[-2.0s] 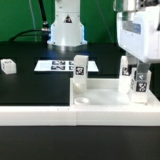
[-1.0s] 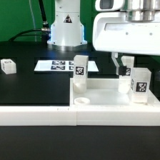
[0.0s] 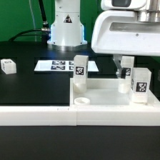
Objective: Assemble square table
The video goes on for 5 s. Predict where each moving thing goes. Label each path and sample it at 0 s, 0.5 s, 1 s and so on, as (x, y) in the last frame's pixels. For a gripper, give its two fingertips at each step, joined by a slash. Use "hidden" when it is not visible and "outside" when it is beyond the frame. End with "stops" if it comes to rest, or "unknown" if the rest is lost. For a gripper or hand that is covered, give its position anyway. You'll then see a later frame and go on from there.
white table leg: (140, 86) (140, 86) (141, 87) (141, 87) (140, 87) (140, 87) (140, 87) (139, 87) (138, 87) (137, 86) (136, 86)
white square tabletop: (110, 94) (110, 94) (110, 94) (110, 94) (110, 94) (110, 94) (110, 94) (110, 94) (110, 94) (109, 94) (107, 94)
white table leg: (81, 72) (81, 72) (81, 72) (81, 72) (81, 72) (81, 72) (81, 72) (81, 72) (81, 72) (79, 72) (76, 72)
white table leg: (126, 73) (126, 73) (126, 73) (126, 73) (126, 73) (126, 73) (126, 73) (126, 73) (126, 73) (124, 73) (121, 72)
gripper: (125, 78)/(159, 79) (134, 78)/(150, 79) (130, 78)/(142, 81) (138, 77)/(140, 81) (137, 72)/(148, 82) (135, 73)/outside (126, 83)/(157, 84) (136, 84)/(158, 86) (135, 85)/(146, 87) (141, 85)/(140, 88) (122, 86)/(143, 89)

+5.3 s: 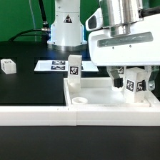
white table leg: (135, 86) (138, 85) (136, 85) (137, 84) (138, 83) (138, 85) (138, 87) stops
white square tabletop: (105, 94) (105, 94) (105, 94) (107, 92) (108, 91) (108, 92) (109, 94) stops
white table leg: (75, 72) (75, 72) (75, 72) (78, 71) (80, 70) (80, 71) stops
white table leg: (120, 72) (120, 72) (120, 72) (122, 71) (124, 70) (124, 72) (125, 73) stops
gripper: (120, 87)/(146, 89) (128, 77)/outside (130, 81)/(159, 79) (135, 80)/(156, 77) (135, 79)/(149, 79) (131, 81)/(146, 83) (126, 80)/(138, 84) (133, 79)/(138, 84) (134, 79)/(133, 82) (133, 78)/(133, 84) (111, 63)/(113, 67)

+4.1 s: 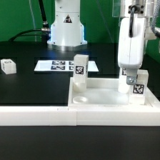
gripper: (134, 79)/(133, 82) (134, 77)/(133, 85) (107, 61)/(110, 65) (107, 62)/(110, 66) (84, 48)/(91, 49) (69, 45)/(85, 44) (64, 45)/(86, 44) (64, 45)/(86, 44) (55, 45)/(80, 45) (32, 44)/(55, 43) (9, 48)/(35, 48)

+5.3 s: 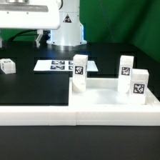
white table leg: (8, 66) (8, 66) (8, 66) (8, 66) (8, 66) (8, 66) (8, 66) (9, 66) (10, 66) (12, 63) (18, 49)
gripper: (6, 49)/(33, 49) (7, 60)/(30, 58) (6, 61)/(28, 57) (11, 63)/(32, 58) (7, 61)/(27, 55) outside/(19, 55) (0, 65)/(21, 61) outside/(20, 63) (5, 66)/(14, 64) (6, 66)/(14, 64) (10, 47)/(21, 45)

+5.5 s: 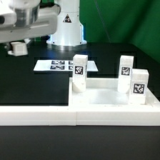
white table leg: (18, 49) (21, 39) (35, 40) (51, 32) (54, 48) (74, 51) (56, 51) (60, 56) (81, 52) (72, 54) (70, 59)
gripper: (12, 49)/(23, 47) (19, 35)/(31, 33) (26, 39)/(39, 38) (44, 31)/(60, 30) (42, 45)/(57, 43) (67, 49)/(82, 47) (49, 46)/(64, 47) (54, 50)/(68, 51) (73, 47)/(88, 47) (51, 48)/(66, 48) (72, 58)/(87, 56)

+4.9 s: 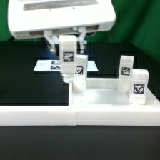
white table leg: (68, 58) (80, 62) (82, 68) (81, 75) (81, 82) (81, 84) (81, 84) (80, 84) stops
gripper: (63, 55)/(78, 54) (74, 60)/(90, 58) (77, 68)/(92, 66) (73, 72)/(88, 70) (74, 79)/(89, 77) (74, 81)/(89, 80) (70, 83)/(95, 81) (66, 83)/(99, 81) (58, 68)/(92, 65) (71, 70)/(104, 62) (72, 71)/(103, 63)

